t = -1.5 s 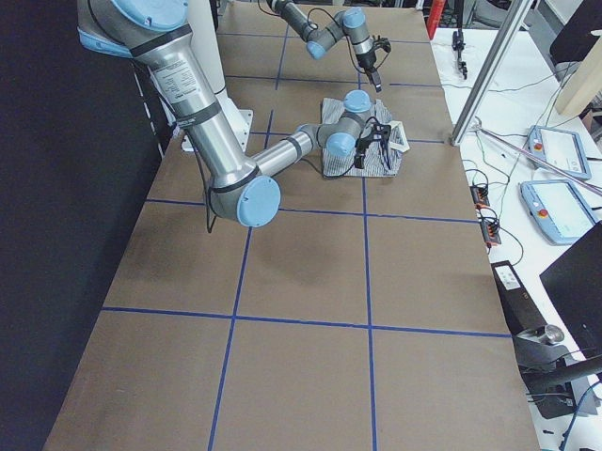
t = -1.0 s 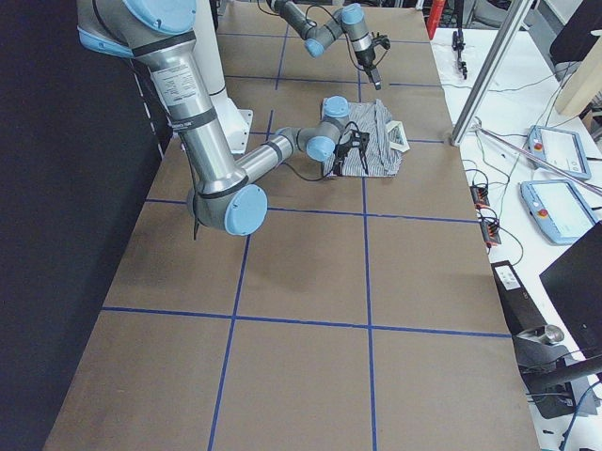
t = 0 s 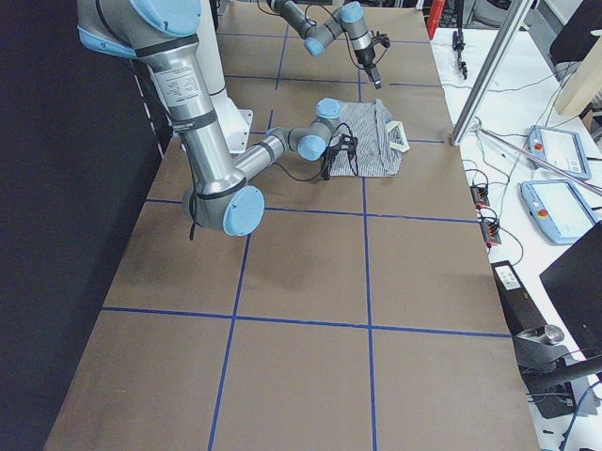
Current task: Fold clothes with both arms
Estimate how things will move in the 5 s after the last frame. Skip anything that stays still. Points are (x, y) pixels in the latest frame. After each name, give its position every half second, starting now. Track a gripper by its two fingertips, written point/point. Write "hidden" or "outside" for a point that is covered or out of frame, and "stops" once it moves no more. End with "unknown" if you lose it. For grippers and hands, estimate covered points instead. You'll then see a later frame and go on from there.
striped polo shirt: (363, 138) (363, 139) (363, 139) (344, 148) (324, 158) (312, 162) (299, 167) stops
robot's left gripper: (373, 82)/(379, 89) (373, 82)/(378, 89) (373, 82)/(378, 89) (372, 83)/(378, 89) (369, 84)/(375, 89) (362, 88)/(368, 93) (338, 95)/(344, 100) (291, 106)/(301, 113) (283, 113)/(294, 121) (285, 116)/(296, 124) (287, 119)/(297, 126)
robot's right gripper: (331, 162)/(327, 179) (331, 165)/(328, 177) (330, 171)/(330, 172) (316, 168)/(315, 169) (268, 178)/(267, 178) (246, 186)/(245, 186) (257, 171)/(250, 181) (284, 144)/(276, 160) (300, 124)/(292, 143) stops

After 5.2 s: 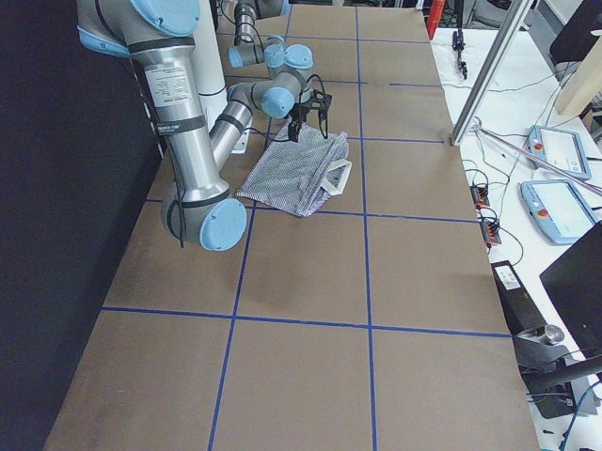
striped polo shirt: (297, 168) (302, 164) (307, 159) (320, 153) (341, 144) (351, 141) stops
robot's left gripper: (289, 120)/(296, 126) (293, 122)/(293, 123) (310, 115)/(310, 115) (342, 103)/(342, 103) (381, 110)/(381, 110) (406, 108)/(406, 108) (409, 102)/(413, 108) (398, 93)/(402, 101) (368, 77)/(371, 84) (345, 69)/(346, 76) (341, 69)/(342, 77)
robot's right gripper: (303, 122)/(295, 141) (303, 123)/(296, 141) (304, 123)/(296, 141) (306, 125)/(298, 143) (308, 123)/(301, 141) (309, 121)/(302, 140) (314, 121)/(307, 140) (323, 126)/(319, 144) (329, 129)/(328, 146) (323, 132)/(323, 147) (315, 139)/(316, 152)

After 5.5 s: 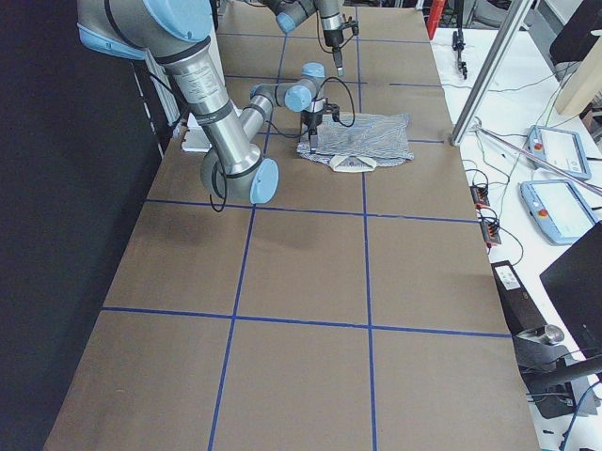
robot's right gripper: (311, 142)/(312, 154) (310, 143)/(312, 155) (308, 147)/(310, 158) (308, 149)/(309, 160) (309, 155)/(311, 164) (310, 165)/(312, 174) (326, 146)/(330, 157) (334, 141)/(339, 151) (332, 148)/(337, 158) (329, 154)/(335, 163) (332, 156)/(338, 165)

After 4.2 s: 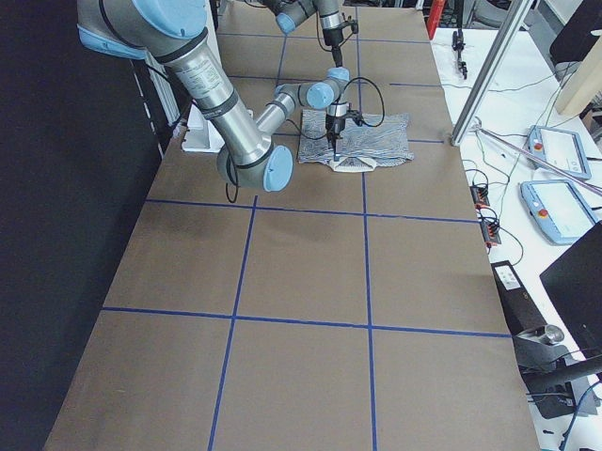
robot's left gripper: (340, 71)/(341, 77) (340, 70)/(342, 76) (340, 70)/(342, 76) (340, 70)/(341, 75) (340, 69)/(342, 75) (343, 66)/(345, 71) (344, 63)/(346, 68) (344, 61)/(345, 66) stops
robot's right gripper: (330, 151)/(336, 161) (330, 154)/(335, 164) (334, 161)/(340, 170) (344, 170)/(352, 181) (356, 150)/(363, 161) (368, 145)/(376, 157) (367, 155)/(376, 165) (363, 156)/(372, 166) (361, 157)/(370, 167) (363, 161)/(372, 171) (377, 172)/(387, 182)

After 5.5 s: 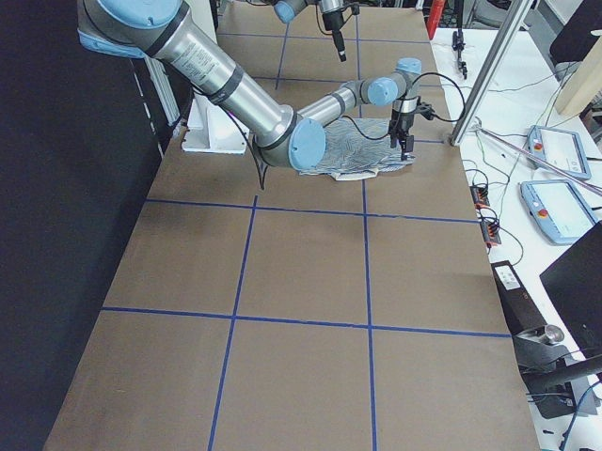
robot's left gripper: (343, 59)/(344, 62) (343, 59)/(344, 62) (343, 59)/(344, 62) (343, 59)/(344, 62) (343, 59)/(344, 62) (342, 59)/(343, 63) (334, 71)/(339, 75) (310, 94)/(319, 101) (307, 112)/(318, 121) (301, 115)/(312, 125) (296, 117)/(307, 127)
robot's right gripper: (391, 153)/(402, 164) (391, 139)/(400, 151) (391, 147)/(400, 159) (388, 158)/(397, 169) (393, 165)/(403, 177) (399, 165)/(409, 177) (389, 141)/(397, 155) (357, 136)/(359, 153) (343, 138)/(342, 155) stops

